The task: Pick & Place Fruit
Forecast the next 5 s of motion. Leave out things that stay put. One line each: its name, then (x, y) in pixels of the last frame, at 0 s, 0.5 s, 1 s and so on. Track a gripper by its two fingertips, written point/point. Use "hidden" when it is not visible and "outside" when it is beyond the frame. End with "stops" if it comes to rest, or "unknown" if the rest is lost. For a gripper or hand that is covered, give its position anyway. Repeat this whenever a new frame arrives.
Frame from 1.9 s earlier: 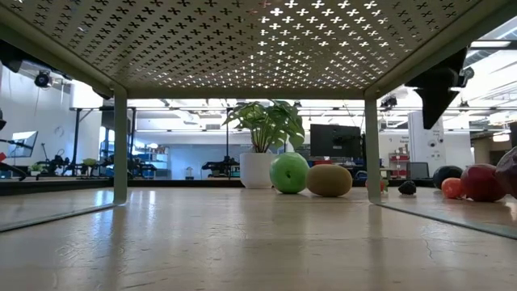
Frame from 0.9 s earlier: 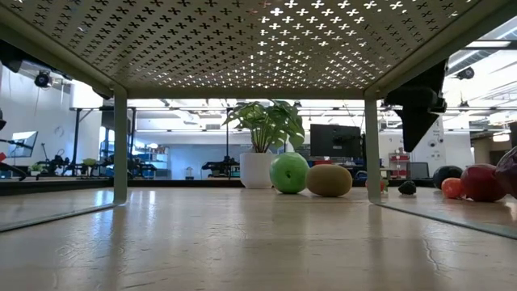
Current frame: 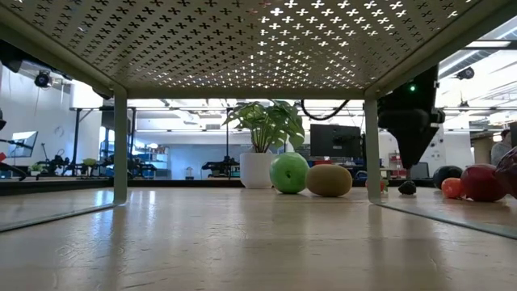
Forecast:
blackberry: (407, 188) (407, 188) (407, 188) (406, 188) (405, 188) (403, 188) (399, 179) (393, 162) (389, 153) hidden hidden
right gripper: (406, 168)/(414, 164) (405, 173)/(409, 171) (407, 182)/(406, 180) (409, 191)/(405, 188) (407, 194)/(402, 192) (404, 194)/(401, 192) (399, 184)/(397, 182) (392, 168)/(391, 165) (383, 145)/(381, 143) (367, 114)/(366, 114) (352, 83)/(351, 84)

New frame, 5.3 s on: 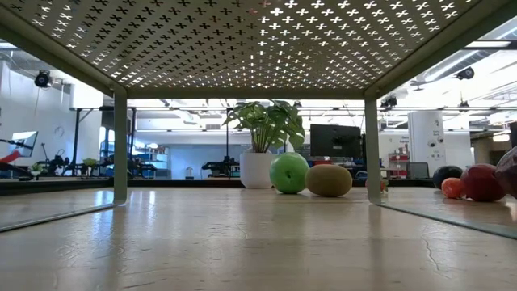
right gripper: (343, 65)/(343, 66) (332, 52)/(331, 54) (321, 39)/(320, 42) (314, 34)/(314, 37) (310, 32)/(309, 36) (308, 32)/(307, 36) (307, 32)/(306, 36) (307, 31)/(306, 37) (307, 30)/(305, 37) (310, 29)/(308, 37) (317, 31)/(315, 39)

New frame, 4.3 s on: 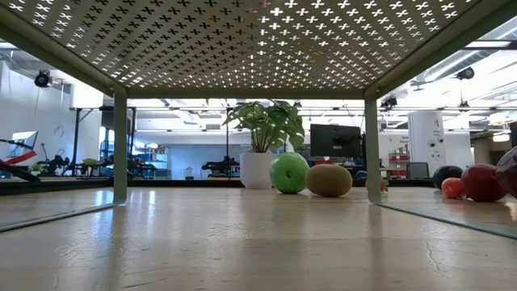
right gripper: (307, 29)/(305, 37) (313, 29)/(311, 37) (323, 34)/(320, 42) (339, 49)/(336, 56) (355, 65)/(351, 70) (379, 90)/(373, 91) (384, 122)/(378, 119) (378, 146)/(373, 144) (375, 164)/(370, 161) (374, 173)/(368, 170) (373, 183)/(368, 179)

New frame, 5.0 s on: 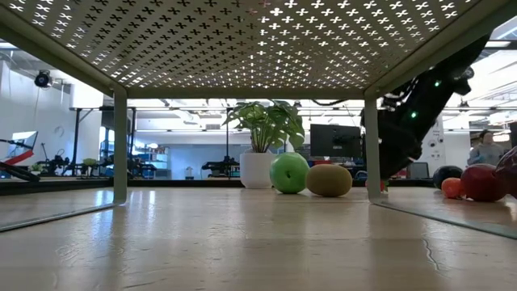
red strawberry: (376, 185) (376, 185) (375, 181) (372, 163) hidden hidden hidden hidden hidden hidden hidden
right gripper: (373, 183)/(368, 179) (372, 195)/(364, 191) (369, 188)/(365, 185) (365, 156)/(363, 154) (361, 99)/(360, 98) (350, 74)/(349, 76) (339, 50)/(338, 53) (327, 39)/(326, 43) (319, 34)/(317, 38) (313, 32)/(311, 36) (309, 32)/(307, 36)

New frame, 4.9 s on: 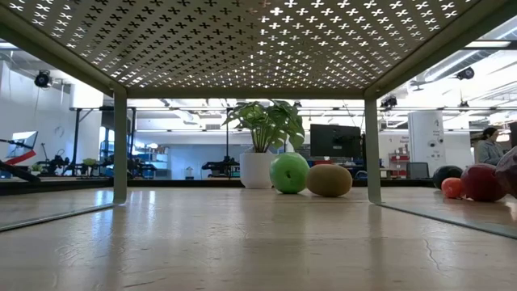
right gripper: (309, 32)/(308, 36) (307, 32)/(306, 36) (307, 32)/(305, 36) (307, 31)/(305, 37) (307, 29)/(305, 37) (309, 29)/(307, 37) (317, 31)/(313, 39) (333, 38)/(330, 45) (354, 51)/(352, 57) (382, 76)/(384, 79) (413, 107)/(424, 104)

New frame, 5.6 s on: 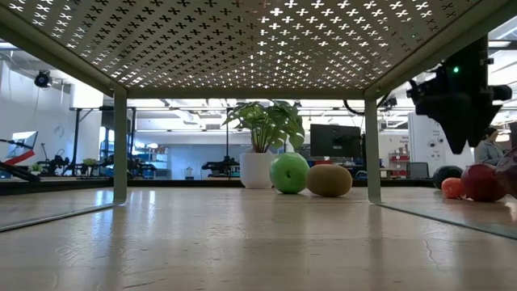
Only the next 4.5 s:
red strawberry: hidden hidden hidden hidden hidden (414, 137) (396, 120) hidden hidden hidden
right gripper: (456, 154)/(473, 146) (471, 180)/(487, 174) (475, 194)/(490, 189) (475, 194)/(488, 190) (457, 180)/(470, 176) (411, 147)/(428, 141) (375, 110)/(390, 105) (352, 76)/(362, 73) (333, 51)/(343, 49) (319, 38)/(329, 37)

